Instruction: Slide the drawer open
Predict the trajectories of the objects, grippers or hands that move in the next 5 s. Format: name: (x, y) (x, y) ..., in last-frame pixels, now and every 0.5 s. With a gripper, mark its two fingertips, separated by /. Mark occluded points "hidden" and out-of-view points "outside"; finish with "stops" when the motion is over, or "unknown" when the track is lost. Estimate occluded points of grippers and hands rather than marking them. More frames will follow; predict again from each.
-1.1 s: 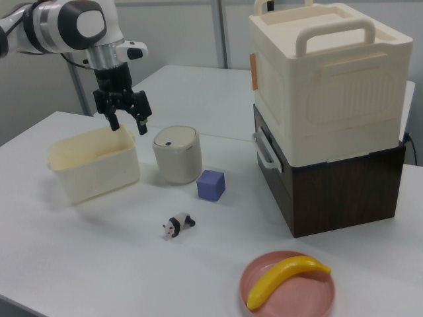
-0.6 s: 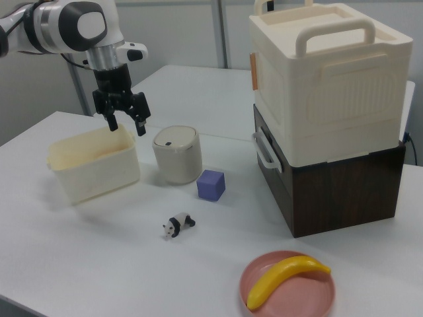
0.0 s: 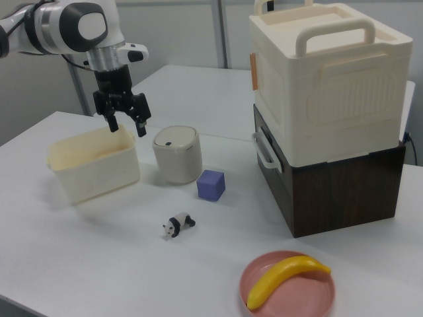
gripper: (143, 136)/(117, 132) (143, 138)/(117, 134) (142, 139)/(119, 135) (140, 141)/(120, 138) (140, 142)/(121, 139) (157, 142)/(134, 141) (215, 141)/(193, 146) (247, 151)/(226, 157) (266, 155)/(245, 161) (271, 156)/(251, 162) (266, 161)/(246, 167)

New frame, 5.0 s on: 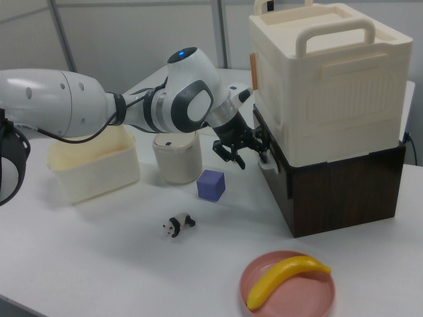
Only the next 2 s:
wooden drawer with white handle: (296, 153) (280, 156) (264, 160) (250, 162) (250, 162)
gripper: (266, 161)/(246, 167) (236, 164)/(216, 169) (215, 163)/(195, 168) (202, 149)/(183, 154) (181, 127)/(158, 129)

